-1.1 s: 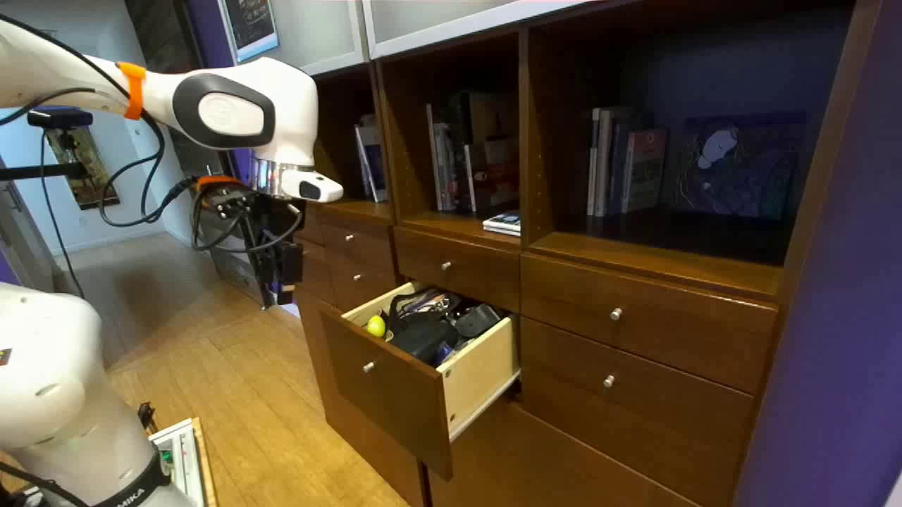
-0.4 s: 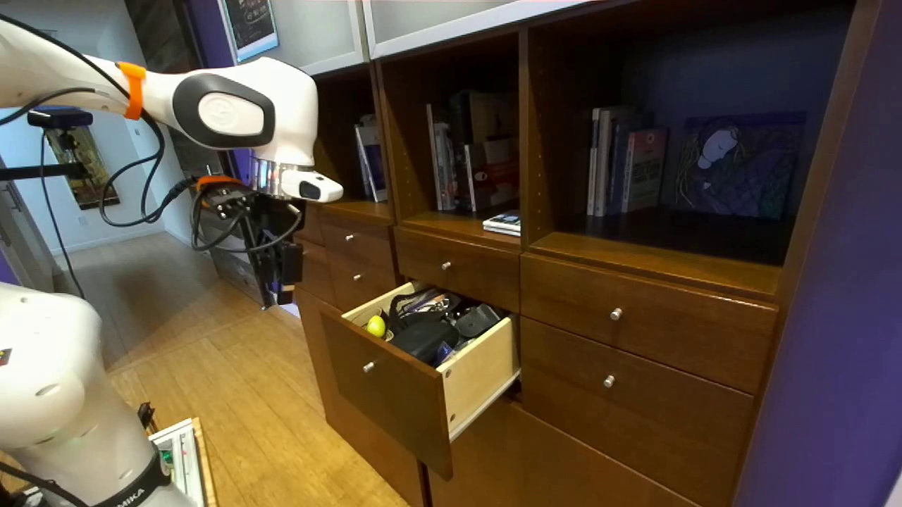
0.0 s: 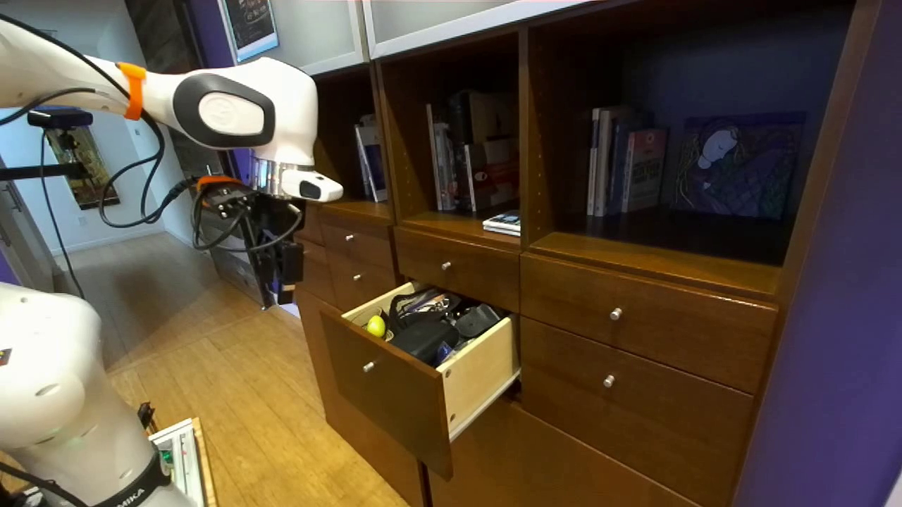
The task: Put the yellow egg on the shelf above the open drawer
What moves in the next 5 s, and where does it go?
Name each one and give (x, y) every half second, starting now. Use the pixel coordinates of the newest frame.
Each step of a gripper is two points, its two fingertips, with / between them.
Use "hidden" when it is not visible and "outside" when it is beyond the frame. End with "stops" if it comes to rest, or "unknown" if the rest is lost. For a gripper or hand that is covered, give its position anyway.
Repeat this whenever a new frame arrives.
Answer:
yellow egg: (376, 327) (376, 327) (376, 327) (376, 327) (376, 327) (376, 327) (377, 326) (378, 318) (377, 294) (396, 262) (415, 230)
gripper: (285, 302)/(269, 283) (328, 287)/(301, 279) (366, 302)/(336, 294) (374, 320)/(344, 311) (381, 323)/(356, 316) (386, 327)/(365, 322) (387, 331)/(369, 327) (389, 320)/(374, 318) (385, 297)/(370, 296) (406, 242)/(391, 246) (435, 197)/(420, 207)

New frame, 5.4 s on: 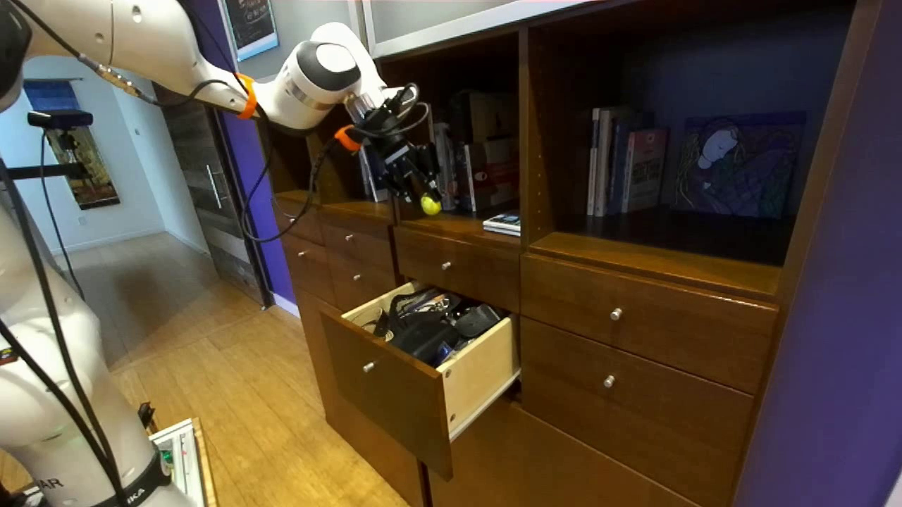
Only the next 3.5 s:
yellow egg: (430, 204) (445, 203) (468, 207) (475, 214) stops
gripper: (439, 199)/(424, 208) (455, 196)/(440, 207) (478, 199)/(465, 211) (484, 208)/(470, 220) (487, 197)/(461, 216) (461, 197)/(425, 212) (430, 183)/(391, 194) (429, 174)/(391, 186)

